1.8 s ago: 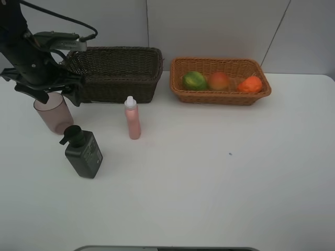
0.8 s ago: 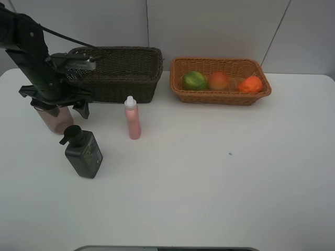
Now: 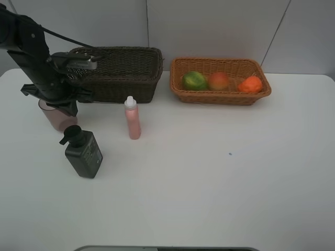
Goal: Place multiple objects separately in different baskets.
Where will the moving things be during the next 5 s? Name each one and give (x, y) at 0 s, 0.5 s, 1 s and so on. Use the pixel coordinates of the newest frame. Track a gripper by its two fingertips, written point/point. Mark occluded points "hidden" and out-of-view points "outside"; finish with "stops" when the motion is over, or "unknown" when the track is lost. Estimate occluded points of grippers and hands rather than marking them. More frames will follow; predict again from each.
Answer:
translucent pink cup: (58, 113) (53, 93) (47, 73) (52, 43) (69, 50) (84, 62) (89, 65) (92, 67) stops
black robot gripper: (71, 115)/(75, 116) (67, 94)/(72, 95) (63, 73)/(68, 75) (67, 44)/(72, 44) (80, 50)/(85, 51) (93, 62)/(98, 63) (94, 67)/(106, 67) (90, 70)/(112, 71) (86, 60)/(113, 62) (90, 42)/(120, 44) (98, 59)/(132, 62)

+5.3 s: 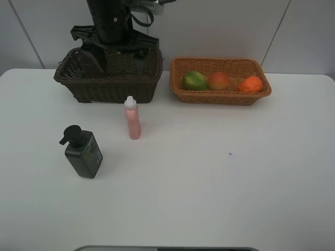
pink bottle with white cap: (133, 118) (133, 118) (133, 118) (133, 118) (133, 118) (129, 119) (130, 118) (131, 118) (129, 112) (120, 73) (112, 31)
black robot gripper: (103, 72)/(140, 76) (102, 85)/(141, 89) (104, 98)/(141, 100) (107, 108)/(143, 110) (113, 117)/(146, 120) (122, 118)/(137, 119) (123, 117)/(137, 118) (123, 117)/(138, 118) (121, 110)/(137, 111) (111, 70)/(129, 72) (101, 26)/(120, 28)

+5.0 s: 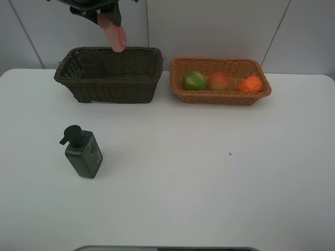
pink bottle with white cap: (111, 29) (122, 49) (124, 58) (125, 63) (127, 64) (128, 67) stops
black robot gripper: (99, 24)/(119, 26) (114, 46)/(129, 48) (117, 57)/(130, 58) (118, 61)/(131, 62) (119, 63)/(132, 64) (118, 60)/(136, 63) (116, 48)/(142, 52) (106, 50)/(137, 56) (72, 99)/(98, 104) (63, 146)/(85, 148) (65, 154)/(89, 157)

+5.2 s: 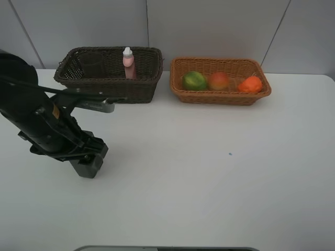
dark pump bottle: (83, 152) (86, 152) (86, 139) (87, 126) (87, 113) (91, 65) (102, 48) (106, 51) (105, 58) (107, 62) (113, 63)
black robot gripper: (65, 156)/(90, 160) (72, 156)/(92, 159) (72, 143)/(92, 146) (72, 130)/(93, 133) (72, 116)/(94, 120) (77, 67)/(98, 71) (91, 51)/(109, 53) (96, 55)/(113, 57) (95, 62)/(112, 64) (94, 65)/(114, 68) (90, 58)/(120, 61)

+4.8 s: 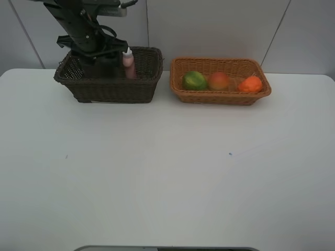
black robot gripper: (92, 65)/(119, 67) (87, 49)/(121, 52) outside outside outside outside outside outside outside outside outside

